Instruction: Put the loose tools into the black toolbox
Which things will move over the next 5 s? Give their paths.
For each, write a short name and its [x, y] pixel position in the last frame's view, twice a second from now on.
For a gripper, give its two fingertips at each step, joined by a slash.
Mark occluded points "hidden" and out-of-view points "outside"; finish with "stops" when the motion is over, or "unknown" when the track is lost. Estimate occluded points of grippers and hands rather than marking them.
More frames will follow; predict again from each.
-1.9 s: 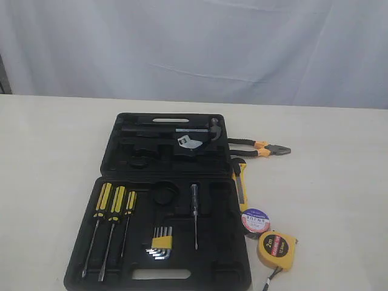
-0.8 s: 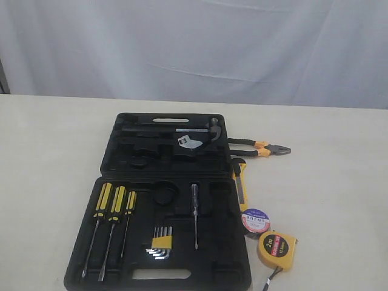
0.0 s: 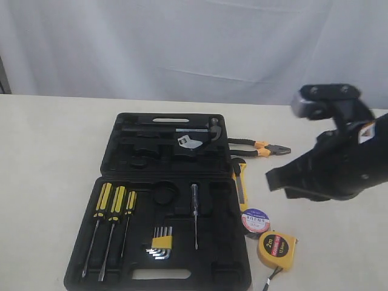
roll of electrical tape: [255, 222] [255, 222] [255, 222] [255, 222] hidden hidden [250, 214] [200, 188] [162, 175] [170, 190] [164, 191]
robot's right gripper: [294, 185]/[294, 185] [276, 215]/[276, 215] [254, 210]/[289, 200] [255, 228]/[288, 215] [253, 234]/[285, 220] [247, 225]/[278, 213] [246, 216]/[272, 205] [205, 179]/[233, 168] [137, 183]/[166, 171] [154, 196]/[179, 182] [145, 196]/[172, 183]

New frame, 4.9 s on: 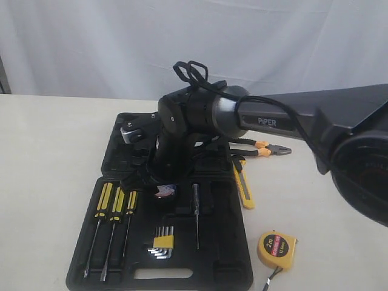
robot's right gripper: [146, 195]/[172, 183] [145, 196]/[171, 183] [142, 195]/[172, 180] [165, 187]/[165, 187] [164, 188]/[164, 188] [164, 189]/[164, 189] [160, 191]/[160, 191] [159, 179]/[160, 179] [217, 136]/[217, 136] [269, 164]/[269, 164] [247, 170]/[265, 167]

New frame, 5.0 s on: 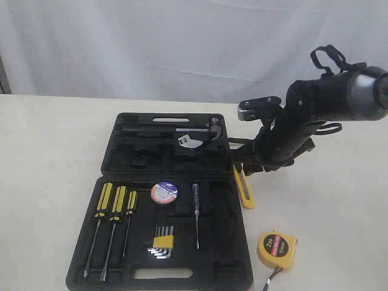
yellow utility knife: [242, 182] [242, 182] [242, 182] [242, 182] [246, 182] [251, 182] [253, 179] [252, 175] [238, 185] [224, 195] [221, 205]
robot's right gripper: [247, 170]/[265, 167] [243, 170]/[268, 165] [238, 171]/[263, 166] [238, 183]/[262, 178] [237, 183]/[261, 178] [242, 183]/[255, 180] [244, 168]/[258, 166] [229, 181]/[247, 178] [224, 186]/[242, 187] [221, 192]/[238, 194] [213, 199]/[230, 201]

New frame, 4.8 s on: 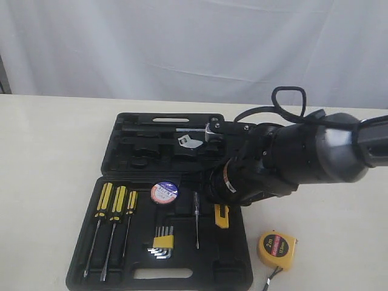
yellow utility knife: [221, 201] [222, 212] [223, 222] stops
robot's right gripper: [212, 191]/[229, 192] [214, 207]/[231, 208] [214, 215]/[231, 214] [205, 214]/[240, 212] [223, 193]/[225, 192] [226, 214]/[226, 214] [222, 220]/[222, 219] [225, 218]/[226, 217] [226, 215]/[226, 214] [266, 177]/[267, 177] [328, 241]/[328, 241]

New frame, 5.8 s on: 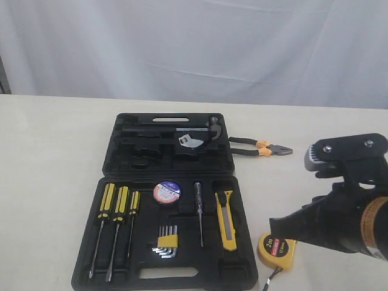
yellow tape measure: [277, 250] [277, 250] [277, 250] [277, 250] [277, 250] [277, 251] [278, 251] [284, 235] [262, 141] [230, 127] [214, 147]
robot's right gripper: [311, 212]/[311, 212] [302, 205]/[315, 208] [267, 195]/[323, 216] [260, 228]/[312, 248] [256, 238]/[304, 259] [258, 234]/[304, 255] [259, 241]/[299, 259] [260, 238]/[299, 248] [236, 125]/[272, 127] [205, 118]/[235, 120] [199, 148]/[228, 148]

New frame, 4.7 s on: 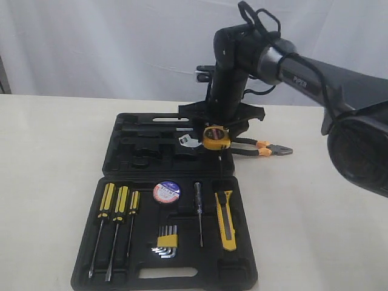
yellow tape measure: [216, 138] [212, 155] [209, 153] [206, 151] [205, 150] [205, 151] [211, 156] stops
robot's right gripper: [200, 138]/[229, 138] [196, 156]/[224, 155] [194, 159]/[222, 157] [190, 158]/[221, 157] [182, 139]/[213, 140] [205, 136]/[205, 136] [210, 137]/[210, 137] [215, 137]/[215, 137] [211, 143]/[211, 143] [207, 148]/[207, 148] [210, 145]/[210, 145]

